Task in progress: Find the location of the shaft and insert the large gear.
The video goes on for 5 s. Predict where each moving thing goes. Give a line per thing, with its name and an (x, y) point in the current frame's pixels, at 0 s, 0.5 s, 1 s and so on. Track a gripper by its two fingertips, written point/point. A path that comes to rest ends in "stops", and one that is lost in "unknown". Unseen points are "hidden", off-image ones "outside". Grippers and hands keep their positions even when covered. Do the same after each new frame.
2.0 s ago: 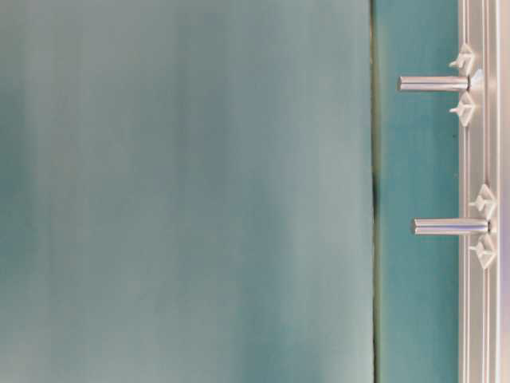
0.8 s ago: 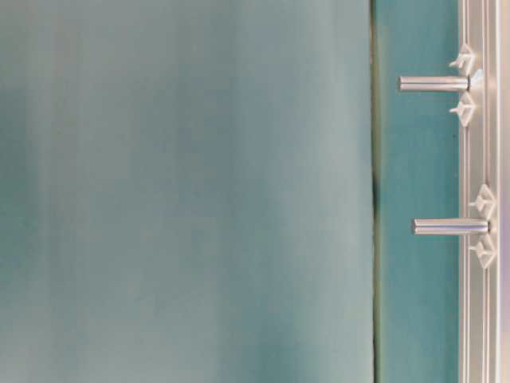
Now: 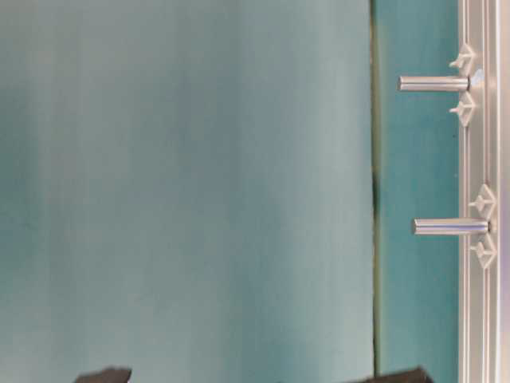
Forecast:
robot's left gripper: outside (442, 345)/(445, 348) (493, 338)/(496, 341) outside outside outside outside outside outside outside outside

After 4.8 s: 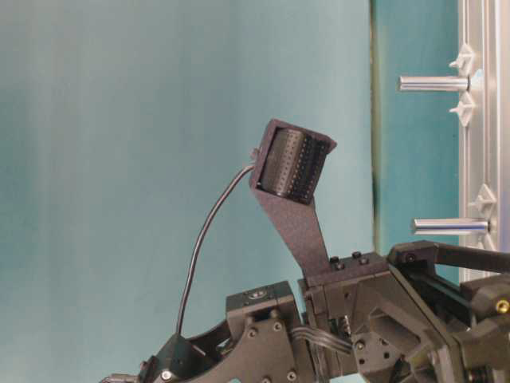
large blue gear: hidden hidden hidden hidden hidden hidden (457, 201) (373, 144) (333, 102) (341, 74) (371, 78)
robot's left gripper: outside outside outside outside outside (494, 236)/outside (394, 177)/(435, 193) (312, 128)/(335, 135) (281, 97)/(299, 100) (299, 69)/(321, 69) (328, 74)/(353, 76)

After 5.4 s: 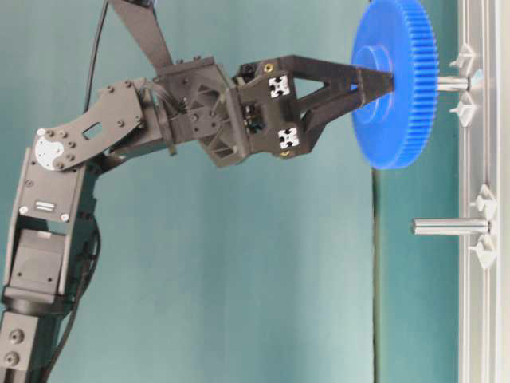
large blue gear: (395, 81) (400, 79) (398, 81) (398, 81) (398, 81) (398, 81) (414, 81) (433, 81) (453, 81) stops
robot's left gripper: (350, 74)/(379, 76) (355, 74)/(384, 73) (353, 79)/(381, 79) (355, 80)/(383, 82) (355, 81)/(383, 82) (352, 82)/(385, 83) (352, 82)/(385, 83) (327, 70)/(357, 69) stops

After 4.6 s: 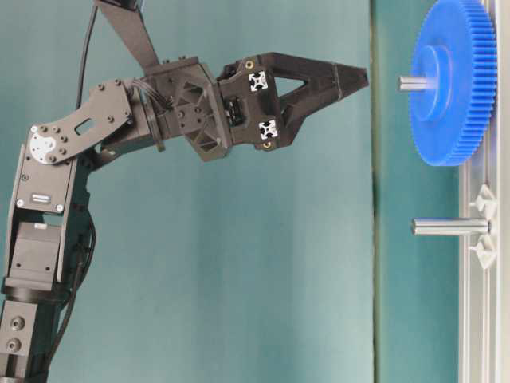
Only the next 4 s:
robot's left gripper: (329, 73)/(358, 74) (330, 68)/(359, 67) (315, 59)/(342, 54) (283, 70)/(304, 64) (252, 75)/(267, 68) (249, 77)/(263, 69) (254, 78)/(268, 68) stops

